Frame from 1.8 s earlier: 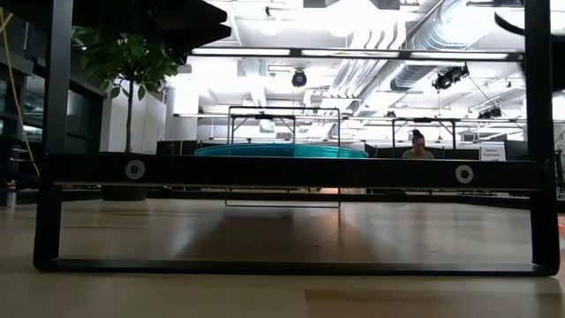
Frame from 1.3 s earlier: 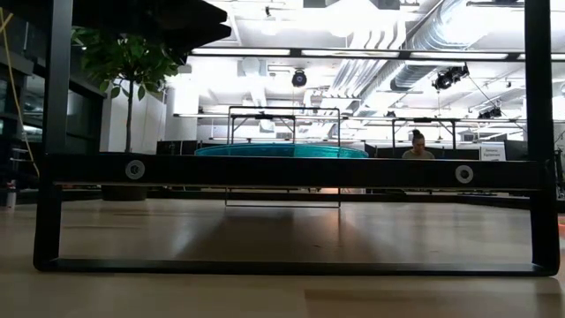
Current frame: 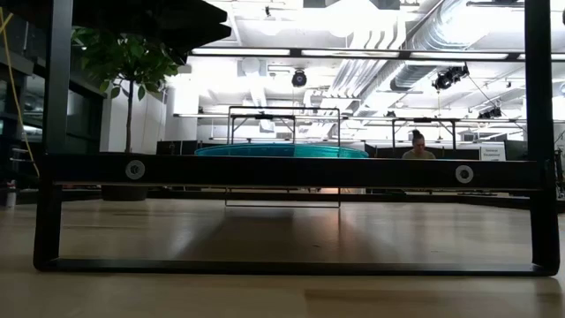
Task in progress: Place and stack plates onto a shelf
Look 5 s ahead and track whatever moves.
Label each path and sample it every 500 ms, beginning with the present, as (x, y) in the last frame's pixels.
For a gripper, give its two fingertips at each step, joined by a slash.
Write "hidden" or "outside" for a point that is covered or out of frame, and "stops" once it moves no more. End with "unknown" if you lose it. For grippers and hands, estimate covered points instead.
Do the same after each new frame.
translucent orange plate: (563, 223) (563, 213) (563, 221) (563, 222) (563, 222) (563, 222) (563, 220) (515, 216) (503, 216) (503, 216) (494, 209)
robot's right gripper: outside outside outside outside outside outside outside (457, 213)/(457, 213) (529, 182)/(532, 182) (536, 210)/(558, 222) (517, 221)/(523, 224)

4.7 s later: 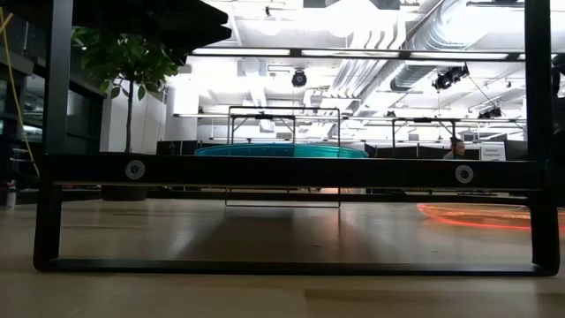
translucent orange plate: (503, 216) (488, 204) (481, 212) (479, 214) (478, 215) (478, 215) (478, 215) (478, 215) (477, 209) (468, 183) (459, 156)
robot's right gripper: (523, 212)/(544, 224) (515, 222)/(517, 222) (502, 181)/(502, 181) (493, 162)/(493, 162) (479, 151)/(484, 159) (474, 160)/(482, 173) (460, 145)/(467, 156) (497, 187)/(508, 196) (495, 213)/(509, 221) (499, 217)/(499, 217) (485, 156)/(485, 156)

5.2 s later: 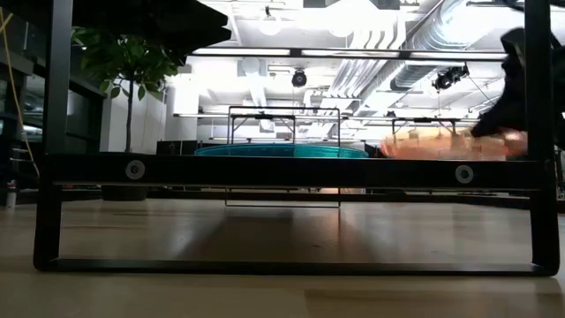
translucent orange plate: (456, 146) (388, 136) (320, 126) (296, 141) (289, 147) hidden hidden hidden hidden hidden hidden
robot's left gripper: (231, 22)/(227, 10) (231, 19)/(227, 7) (231, 19)/(228, 7) (231, 19)/(228, 7) (231, 19)/(227, 7) (231, 19)/(228, 7) (229, 21)/(224, 7) (92, 63)/(57, 36) (78, 78)/(41, 62) outside (1, 184)/outside
robot's right gripper: (473, 135)/(473, 135) (425, 101)/(425, 101) (362, 123)/(362, 123) (327, 136)/(327, 136) (324, 146)/(324, 146) (321, 147)/(326, 151) (336, 122)/(350, 131) (384, 117)/(396, 124) (389, 121)/(400, 127) (394, 126)/(405, 130) (394, 126)/(405, 131)

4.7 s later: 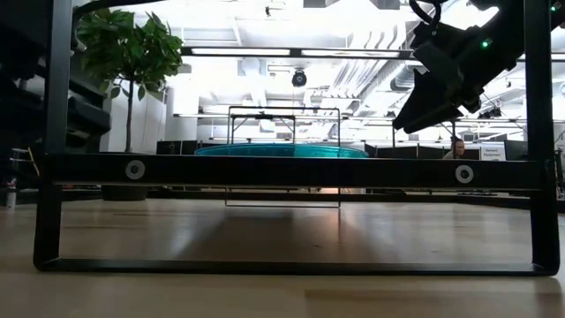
translucent blue plate: hidden hidden hidden hidden (147, 95) (203, 102) (278, 115) (280, 131) (281, 147) (282, 153) (282, 153)
robot's left gripper: outside (24, 184)/outside outside outside (98, 95)/(98, 95) (207, 59)/(207, 59) (244, 103)/(244, 103) (244, 108)/(245, 106) (245, 104)/(249, 92) (234, 69)/(237, 58) (215, 80)/(215, 67)
robot's right gripper: (394, 126)/(405, 131) (394, 126)/(405, 131) (394, 126)/(405, 131) (394, 126)/(405, 131) (395, 128)/(406, 132) (397, 130)/(408, 133) (398, 131)/(409, 134) (399, 152)/(411, 151) (399, 131)/(410, 134) (403, 104)/(412, 111) (404, 95)/(413, 103)

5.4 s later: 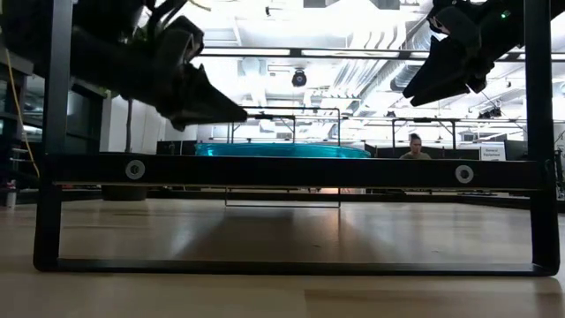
robot's left gripper: (246, 105)/(246, 105) (241, 135)/(241, 135) (248, 129)/(248, 129) (245, 137)/(245, 137) (245, 134)/(245, 134) (248, 63)/(248, 63) (198, 70)/(198, 70) (173, 75)/(173, 75) (171, 55)/(171, 55) (169, 46)/(169, 46) (169, 46)/(169, 46)
robot's right gripper: (404, 95)/(412, 103) (405, 96)/(413, 103) (405, 96)/(413, 103) (405, 96)/(413, 103) (405, 96)/(413, 103) (405, 96)/(413, 103) (405, 96)/(413, 103) (411, 94)/(418, 103) (454, 103)/(460, 110) (452, 109)/(452, 110) (426, 75)/(426, 75)

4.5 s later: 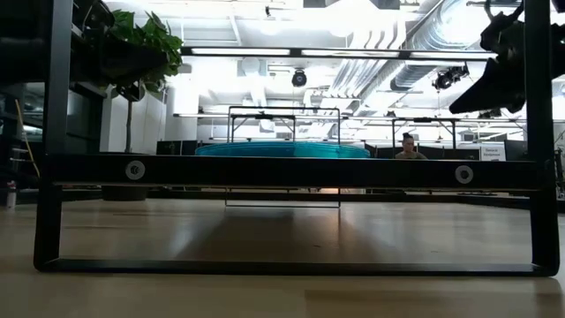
robot's left gripper: (169, 46)/(169, 46) (169, 46)/(169, 46) (169, 46)/(169, 46) (164, 41)/(164, 41) (143, 104)/(143, 104) (141, 65)/(141, 65) (139, 55)/(139, 55) stops
robot's right gripper: (452, 109)/(452, 110) (426, 75)/(426, 75) (432, 103)/(432, 103) (444, 96)/(444, 96) (446, 96)/(446, 96) (447, 96)/(447, 96) (447, 96)/(447, 96) (442, 79)/(442, 79) (446, 91)/(446, 91) (446, 91)/(446, 91) (448, 68)/(448, 68)

